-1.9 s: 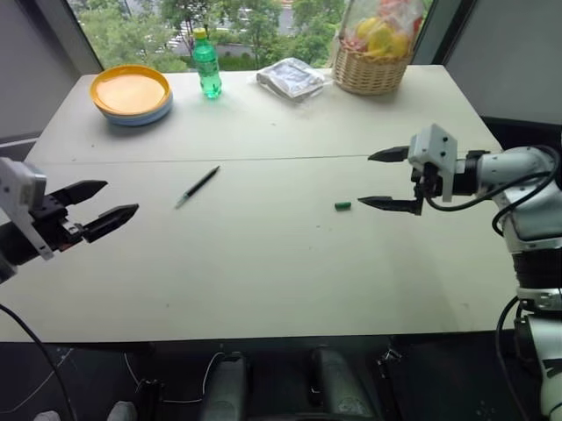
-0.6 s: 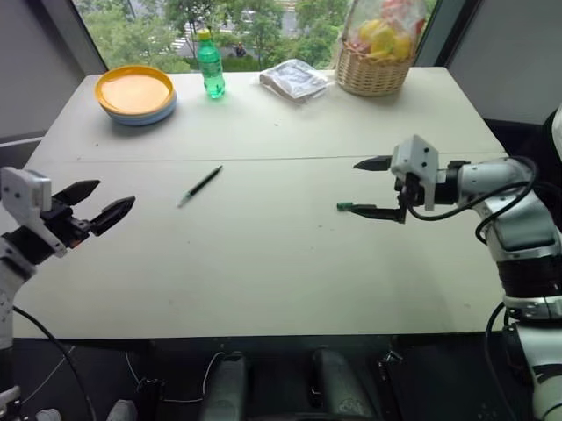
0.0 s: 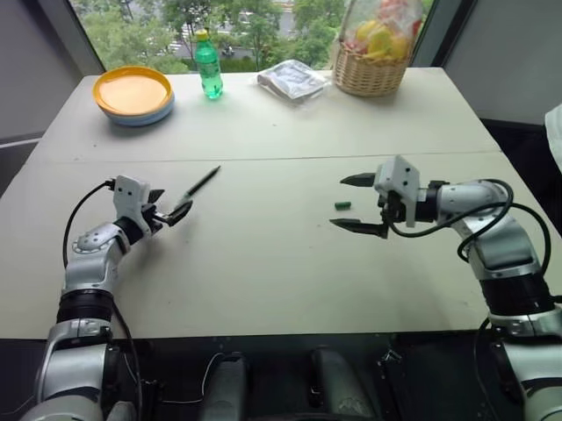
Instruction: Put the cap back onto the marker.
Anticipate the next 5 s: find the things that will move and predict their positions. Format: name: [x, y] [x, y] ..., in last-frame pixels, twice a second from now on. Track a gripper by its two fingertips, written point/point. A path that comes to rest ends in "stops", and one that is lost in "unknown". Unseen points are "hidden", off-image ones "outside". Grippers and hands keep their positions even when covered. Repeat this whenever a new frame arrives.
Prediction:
black marker: [199, 187] [199, 187] [200, 188] [205, 191] [208, 200] [200, 207] [199, 210] [205, 215] [212, 220] [223, 208] [231, 202]
green marker cap: [343, 206] [343, 206] [343, 206] hidden [335, 203] [335, 203] [329, 202] [320, 198] [311, 195] [303, 195] [294, 195]
left gripper: [165, 189]/[192, 201] [176, 186]/[200, 198] [190, 193]/[201, 199] [193, 200]/[199, 204] [195, 210]/[199, 214] [187, 218]/[191, 224] [185, 220]/[189, 225] [189, 221]/[192, 226] [192, 222]/[194, 228] [202, 210]/[203, 215] [209, 204]/[211, 209]
right gripper: [340, 182]/[329, 220] [343, 186]/[331, 224] [346, 183]/[331, 220] [340, 176]/[325, 208] [337, 174]/[321, 202] [336, 189]/[321, 214] [329, 192]/[318, 213] [318, 192]/[312, 206] [308, 191]/[307, 199] [300, 193]/[300, 198] [290, 192]/[291, 198]

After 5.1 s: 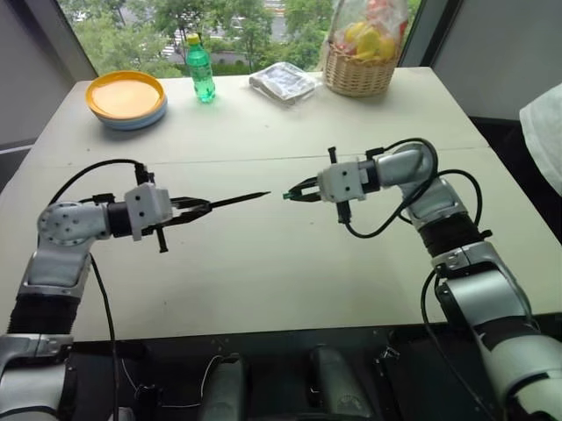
black marker: [232, 201] [238, 204] [240, 207] [239, 208] [241, 210] stops
green marker cap: [292, 195] [290, 196] [289, 197] [289, 198] [290, 200] [287, 201] [286, 201] [285, 201] [288, 205] [291, 208] [292, 210]
left gripper: [210, 203]/[212, 209] [216, 205]/[217, 211] [218, 208]/[219, 214] [217, 209]/[219, 215] [220, 210]/[220, 217] stops
right gripper: [288, 192]/[289, 198] [286, 192]/[287, 198] [286, 193]/[287, 199] [286, 194]/[287, 200] [286, 196]/[287, 203] [284, 197]/[285, 203] [284, 197]/[284, 203] [283, 197]/[284, 203] [285, 201]/[286, 207] [288, 205]/[289, 211] [289, 207]/[290, 213]

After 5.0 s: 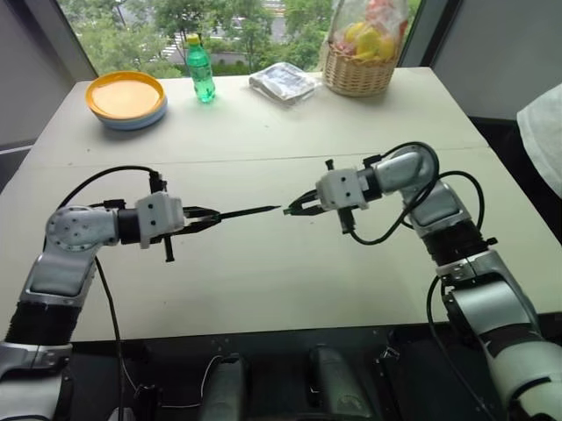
green marker cap: [292, 210] [292, 207] [292, 206] [290, 206] [287, 206] [278, 203] [276, 203] [274, 202] [271, 203] stops
right gripper: [289, 207]/[290, 213] [288, 205]/[289, 211] [289, 203]/[290, 209] [287, 203]/[288, 209] [284, 203]/[284, 210] [274, 200]/[275, 206] [272, 201]/[274, 207] [271, 199]/[272, 205] [268, 201]/[270, 207] [269, 202]/[270, 208] [271, 201]/[273, 210]

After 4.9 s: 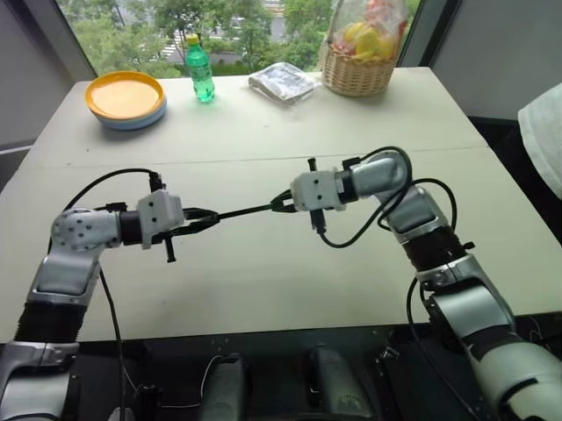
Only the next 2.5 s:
black marker: [240, 212] [228, 220] [217, 227] [187, 222] [158, 232] [134, 239]
green marker cap: [274, 205] [262, 209] [249, 213] [209, 203] [170, 210] [139, 217]
left gripper: [219, 214]/[220, 220] [205, 224]/[208, 230] [192, 234]/[196, 240] [167, 234]/[181, 237] [142, 245]/[169, 244] [119, 253]/[158, 248]
right gripper: [270, 203]/[271, 209] [273, 193]/[279, 216] [276, 182]/[287, 223] [279, 189]/[284, 230] [283, 201]/[283, 242] [285, 211]/[282, 253]

